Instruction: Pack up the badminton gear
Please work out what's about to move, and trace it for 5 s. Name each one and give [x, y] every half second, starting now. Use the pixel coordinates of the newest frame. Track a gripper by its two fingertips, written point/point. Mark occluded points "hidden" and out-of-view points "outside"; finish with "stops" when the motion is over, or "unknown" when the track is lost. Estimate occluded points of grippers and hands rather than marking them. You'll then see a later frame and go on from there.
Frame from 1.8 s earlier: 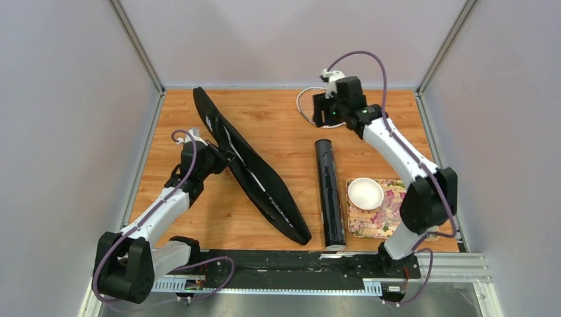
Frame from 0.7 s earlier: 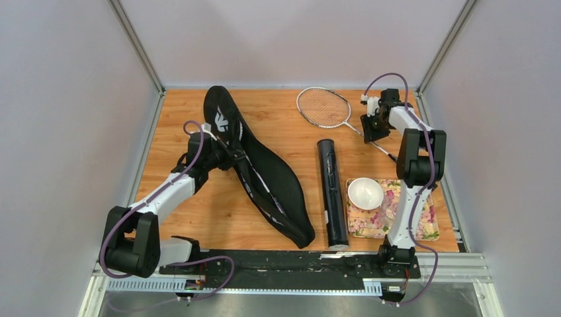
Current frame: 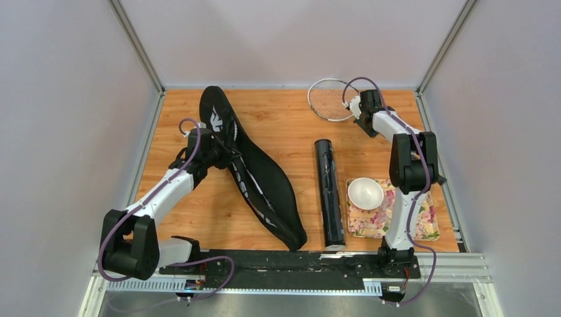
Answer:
black racket bag: [253, 168] [249, 167] [246, 165] [243, 165] [243, 164] [243, 164] [253, 165] [253, 157] [259, 165] [266, 170] [266, 171]
white badminton racket: [371, 128] [359, 123] [323, 152] [318, 155] [321, 157] [309, 158] [283, 168] [271, 156] [265, 161] [266, 171] [266, 172]
robot's left gripper: [239, 153]/[239, 153] [236, 151]/[236, 151] [233, 148]/[233, 148] [231, 147]/[231, 147] [231, 144]/[231, 144] [232, 145]/[232, 145] [245, 149]/[245, 149] [251, 140]/[251, 140] [253, 149]/[253, 149] [256, 153]/[256, 153] [256, 153]/[256, 153]
robot's right gripper: [378, 132]/[378, 132] [375, 120]/[375, 120] [332, 144]/[332, 144] [324, 158]/[324, 158] [325, 161]/[325, 161] [309, 163]/[309, 163] [288, 171]/[288, 171] [271, 156]/[272, 155] [261, 163]/[266, 158] [280, 175]/[294, 166] [284, 196]/[292, 192]

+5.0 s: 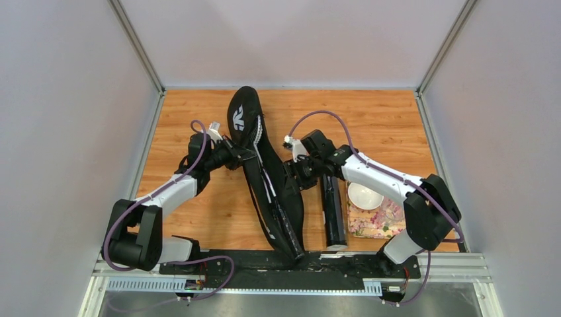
robot's right gripper: [283, 196]/[292, 192] [272, 202]/[281, 197] [273, 184]/[274, 184] [274, 187]/[274, 187] [263, 188]/[273, 184] [257, 150]/[273, 142] [253, 116]/[262, 117] [246, 110]/[250, 112] stops

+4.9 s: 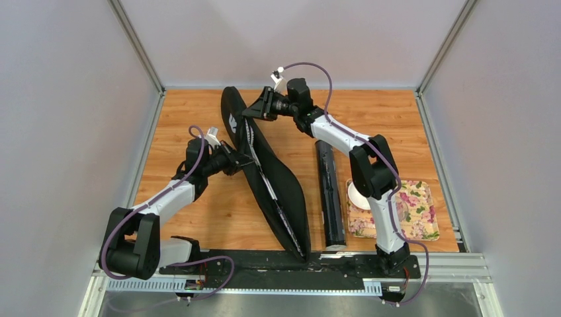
black racket bag: [266, 173] [266, 173] [266, 173] [266, 176] [264, 177] [259, 176] [239, 168] [223, 162] [219, 162] [218, 161] [220, 165]
robot's left gripper: [254, 159]/[254, 159] [254, 159]/[254, 159] [249, 161]/[254, 156] [225, 111]/[238, 98] [225, 108]/[231, 101] [216, 105]/[216, 105] [190, 108]/[190, 108] [165, 108]/[165, 108] [159, 109]/[159, 109] [162, 112]/[164, 106] [185, 113]/[196, 99]
robot's right gripper: [243, 113]/[247, 114] [245, 114]/[245, 114] [244, 115]/[244, 115] [241, 116]/[241, 116] [240, 119]/[240, 119] [239, 129]/[239, 129] [263, 167]/[263, 167] [289, 196]/[289, 196] [304, 211]/[304, 211] [304, 210]/[304, 210] [297, 206]/[305, 204]

